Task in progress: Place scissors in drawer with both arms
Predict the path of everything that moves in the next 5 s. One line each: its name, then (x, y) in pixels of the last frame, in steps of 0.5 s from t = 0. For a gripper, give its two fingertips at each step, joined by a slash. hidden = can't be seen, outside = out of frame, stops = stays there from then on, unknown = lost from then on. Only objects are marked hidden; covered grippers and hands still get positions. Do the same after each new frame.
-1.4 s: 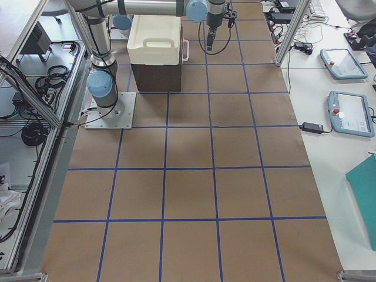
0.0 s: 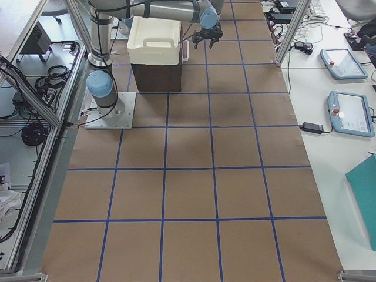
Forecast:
wooden drawer with white handle: (167, 53) (167, 53) (167, 53) (167, 53) (167, 53) (167, 53) (167, 53) (170, 53) (173, 53) (177, 53) (180, 53)
robot's left gripper: (217, 7)/(207, 5) (217, 9)/(206, 8) (216, 10)/(206, 9) (215, 11)/(204, 11) (214, 12)/(204, 11) (214, 13)/(205, 12) (212, 13)/(208, 12) (213, 11)/(209, 11) (216, 8)/(212, 8) (218, 5)/(214, 5) (220, 4)/(215, 4)
robot's right gripper: (209, 48)/(196, 49) (207, 51)/(193, 49) (204, 52)/(190, 49) (201, 53)/(187, 49) (199, 55)/(186, 50) (199, 56)/(186, 51) (198, 58)/(185, 53) (199, 59)/(187, 54) (203, 57)/(190, 54) (208, 55)/(195, 53) (211, 54)/(198, 53)

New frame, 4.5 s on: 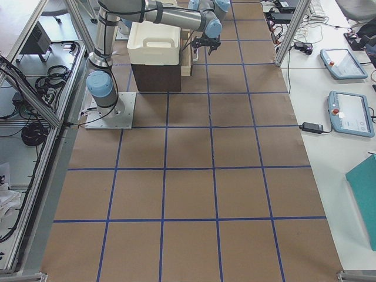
wooden drawer with white handle: (177, 53) (180, 53) (183, 53) (186, 53) (190, 53) (193, 53) (195, 54) stops
robot's left gripper: (218, 5)/(213, 5) (220, 4)/(215, 4) (221, 8)/(216, 8) (219, 9)/(214, 9) (218, 7)/(213, 7) (217, 6)/(212, 6) (214, 7)/(209, 7) (212, 9)/(206, 9) stops
robot's right gripper: (208, 55)/(195, 53) (211, 54)/(198, 53) (214, 53)/(201, 52) (218, 53)/(205, 53) (221, 53)/(208, 53) (224, 53)/(211, 53) (226, 55)/(213, 56) (227, 54)/(214, 55) (228, 54)/(215, 55) (228, 51)/(215, 53) (229, 41)/(216, 45)

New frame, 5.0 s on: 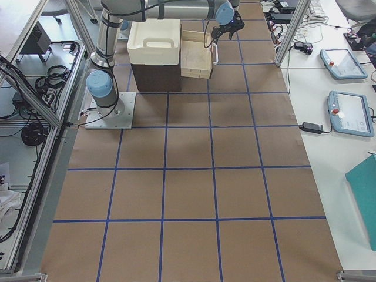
orange-handled scissors: hidden (203, 12) (200, 21) (199, 30) (197, 37) (196, 40) (195, 44) (194, 48) (193, 49) stops
robot's left gripper: (210, 10)/(205, 10) (208, 13)/(202, 13) (203, 22)/(198, 22) (203, 31)/(197, 31) (201, 38)/(195, 38) (200, 42)/(194, 41) (199, 46)/(193, 45) (197, 48)/(191, 48) (197, 50)/(191, 49) stops
robot's right gripper: (229, 40)/(216, 44) (232, 35)/(223, 44) (229, 40)/(224, 50) (225, 39)/(221, 50) (223, 36)/(222, 47) (223, 35)/(222, 47) (221, 36)/(220, 47) (221, 36)/(220, 48) (221, 37)/(220, 49) (219, 38)/(218, 50) (218, 39)/(217, 50)

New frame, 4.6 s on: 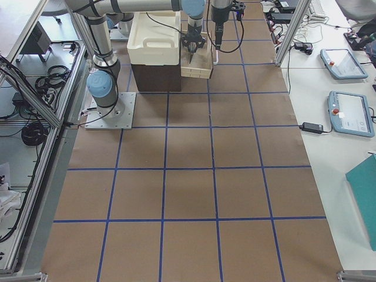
robot's left gripper: (196, 52)/(190, 51) (196, 52)/(190, 52) (196, 53)/(189, 53) (199, 53)/(189, 52) (203, 41)/(193, 41) (211, 15)/(200, 17) outside outside outside outside outside
robot's right gripper: (219, 38)/(218, 50) (217, 38)/(217, 50) (217, 37)/(216, 49) (216, 38)/(215, 50) (215, 38)/(214, 50) (212, 37)/(211, 49) (211, 36)/(210, 48) stops

